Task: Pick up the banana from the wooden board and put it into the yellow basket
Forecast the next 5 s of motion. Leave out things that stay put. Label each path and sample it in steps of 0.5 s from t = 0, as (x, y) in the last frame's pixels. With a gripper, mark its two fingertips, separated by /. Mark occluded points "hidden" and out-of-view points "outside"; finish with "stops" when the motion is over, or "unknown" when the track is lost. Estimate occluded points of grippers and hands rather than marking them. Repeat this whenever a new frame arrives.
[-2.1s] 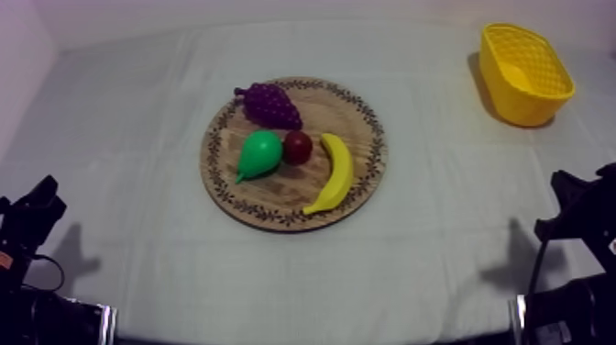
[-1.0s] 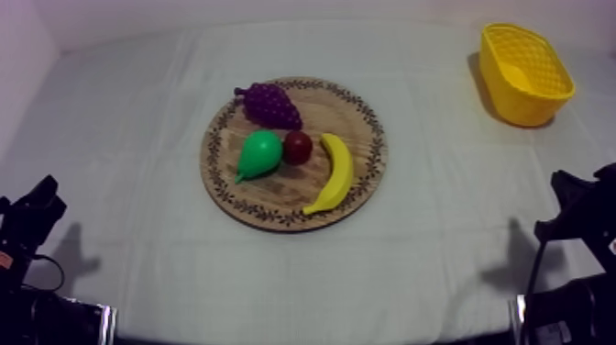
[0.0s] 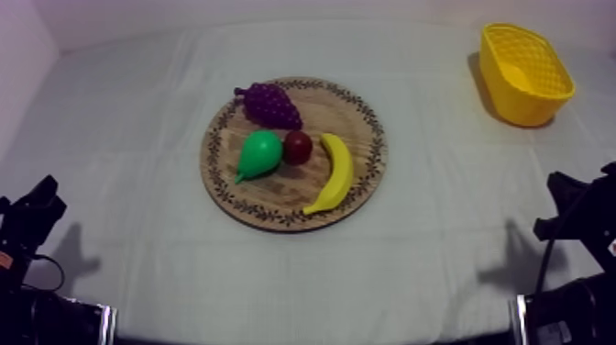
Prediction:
yellow banana: (338, 176) (338, 176) (338, 176) (338, 176) (338, 176) (338, 176) (338, 176) (340, 177) (343, 177) (346, 178) (349, 164)
robot's right gripper: (551, 178)/(552, 178) (548, 144)/(548, 144) (506, 50)/(507, 50) (389, 83)/(392, 83) (364, 147)/(369, 146) (340, 148)/(397, 132) (343, 160)/(392, 146) (331, 168)/(375, 155) (321, 166)/(360, 150) (329, 166)/(360, 151) (337, 164)/(354, 154)

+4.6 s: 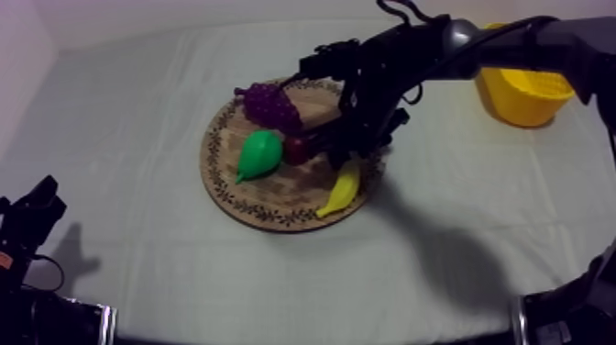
yellow banana: (346, 178) (350, 160) (366, 114) (433, 26) (516, 14) (552, 35) (545, 50) (538, 66) (534, 75) hidden hidden
small red apple: (297, 147) (291, 154) (288, 160) (300, 151) (307, 153) stops
robot's right gripper: (331, 166)/(360, 152) (337, 165)/(354, 155) (351, 104)/(367, 97) (421, 19)/(438, 18) (509, 13)/(524, 17) (546, 29)/(560, 34) (532, 45)/(546, 50) (534, 50)/(549, 56) (534, 49)/(552, 57) (549, 42)/(551, 43) (545, 57)/(545, 57)

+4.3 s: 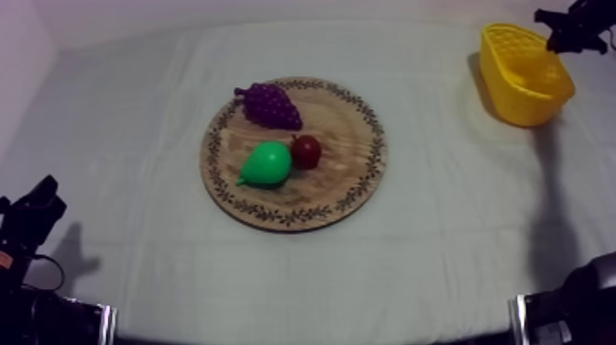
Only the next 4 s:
robot's right gripper: (546, 46)/(552, 48) (546, 45)/(547, 45) (549, 92)/(549, 92) (545, 172)/(545, 172) (552, 182)/(552, 182) (555, 179)/(556, 179) stops

